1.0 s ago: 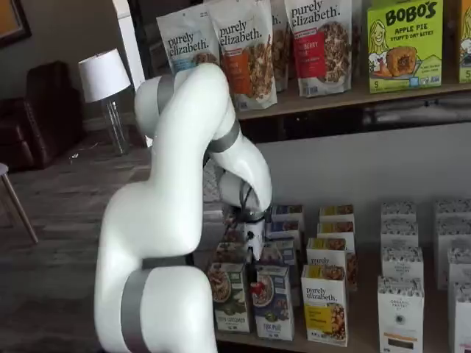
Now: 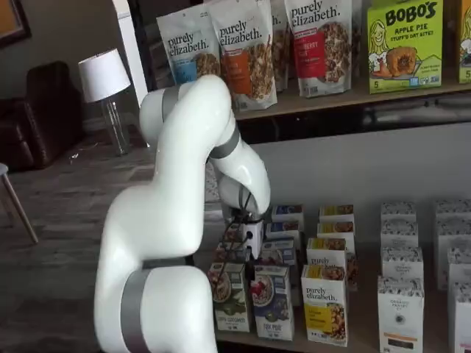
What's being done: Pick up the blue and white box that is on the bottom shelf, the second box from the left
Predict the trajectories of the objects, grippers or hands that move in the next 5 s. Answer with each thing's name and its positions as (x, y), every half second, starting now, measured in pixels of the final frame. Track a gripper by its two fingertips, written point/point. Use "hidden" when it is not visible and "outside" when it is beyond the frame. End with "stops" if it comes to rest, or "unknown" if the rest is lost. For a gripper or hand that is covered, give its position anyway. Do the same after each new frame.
gripper: (250, 276)/(256, 255) (256, 278)/(261, 257) (261, 281)/(266, 260) (263, 286)/(267, 266) (264, 289)/(269, 268) (265, 287)/(269, 272) (266, 288)/(270, 273) (266, 288)/(269, 274) (265, 288)/(268, 276) (262, 290)/(265, 278) (258, 294)/(261, 282)

